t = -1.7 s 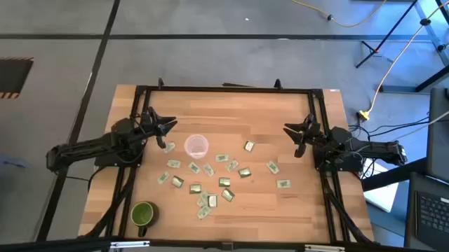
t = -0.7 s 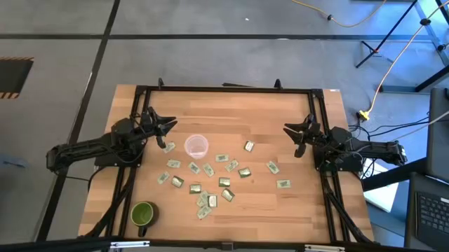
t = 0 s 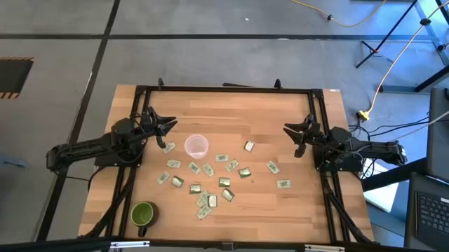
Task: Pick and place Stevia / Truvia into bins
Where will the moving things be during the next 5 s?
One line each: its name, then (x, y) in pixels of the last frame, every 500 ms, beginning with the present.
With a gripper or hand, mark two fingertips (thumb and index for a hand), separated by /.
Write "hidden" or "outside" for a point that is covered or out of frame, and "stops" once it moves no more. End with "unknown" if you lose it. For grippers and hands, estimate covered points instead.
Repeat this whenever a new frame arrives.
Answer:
robot's left gripper: (176, 118)/(178, 122) (176, 118)/(178, 122) (176, 118)/(178, 122) (176, 118)/(178, 122) (176, 118)/(177, 121) (176, 118)/(178, 122) (176, 118)/(177, 121) (178, 120)/(180, 123) (173, 137)/(175, 139) (169, 138)/(171, 140) (170, 141)/(172, 142)

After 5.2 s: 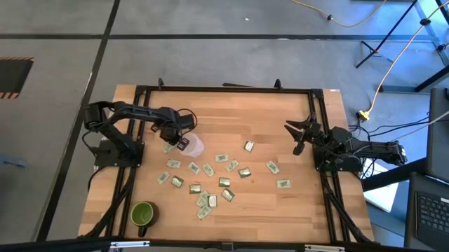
clear plastic cup: (192, 146) (193, 146) (193, 146) (196, 146) (198, 148) (199, 148) (199, 148) (199, 146) (199, 135) (198, 132) (198, 131)
robot's left gripper: (170, 142)/(172, 143) (171, 143)/(171, 143) (172, 142)/(172, 142) (181, 141)/(181, 141) (183, 146)/(183, 146) (184, 150)/(184, 150) (197, 166)/(197, 167) (200, 158)/(200, 158) (199, 145)/(199, 145) (196, 142)/(196, 142) (170, 140)/(172, 143)

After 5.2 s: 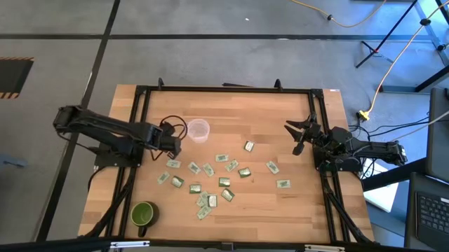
robot's left gripper: (166, 140)/(169, 143) (170, 143)/(172, 145) (171, 143)/(173, 145) (171, 145)/(172, 147) (174, 147)/(174, 147) (189, 149)/(189, 149) (201, 128)/(201, 128) (202, 132)/(202, 132) (201, 130)/(202, 131) (200, 131)/(201, 134) (187, 156)/(188, 159)
robot's right gripper: (284, 126)/(286, 122) (284, 126)/(286, 122) (284, 126)/(286, 122) (284, 126)/(286, 122) (284, 126)/(286, 122) (284, 126)/(286, 122) (283, 128)/(285, 124) (279, 132)/(280, 128) (264, 141)/(264, 136) (258, 143)/(259, 138) (258, 141)/(259, 137)

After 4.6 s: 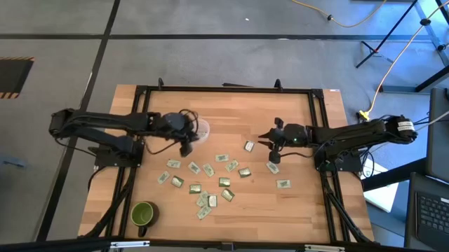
person's hand: outside outside outside outside (71, 6)/(76, 11) (65, 34)/(73, 36) (18, 167)/(28, 170) outside outside outside outside
robot's left gripper: (197, 138)/(198, 141) (185, 157)/(186, 161) (177, 163)/(178, 167) (176, 164)/(177, 167) (177, 166)/(178, 166) (182, 162)/(182, 162) (196, 133)/(196, 134) (201, 130)/(201, 130) (201, 134)/(201, 134) (201, 131)/(202, 133) (202, 157)/(202, 160)

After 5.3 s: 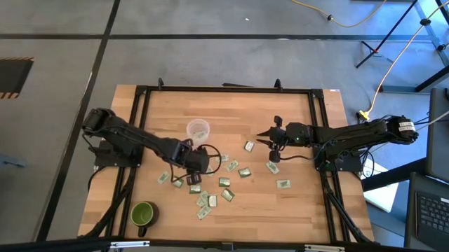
robot's left gripper: (197, 163)/(197, 166) (194, 166)/(195, 169) (193, 168)/(194, 171) (193, 170)/(193, 170) (196, 161)/(196, 161) (197, 132)/(198, 132) (198, 131)/(199, 131) (198, 133)/(199, 134) (206, 155)/(207, 158) (207, 168)/(208, 171) (207, 170)/(208, 173)

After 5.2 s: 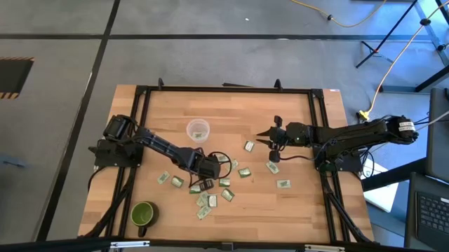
robot's left gripper: (207, 171)/(207, 173) (206, 167)/(206, 167) (200, 133)/(200, 133) (198, 131)/(199, 132) (209, 132)/(210, 135) (221, 151)/(221, 154) (220, 156)/(220, 159) (220, 157)/(220, 160) stops

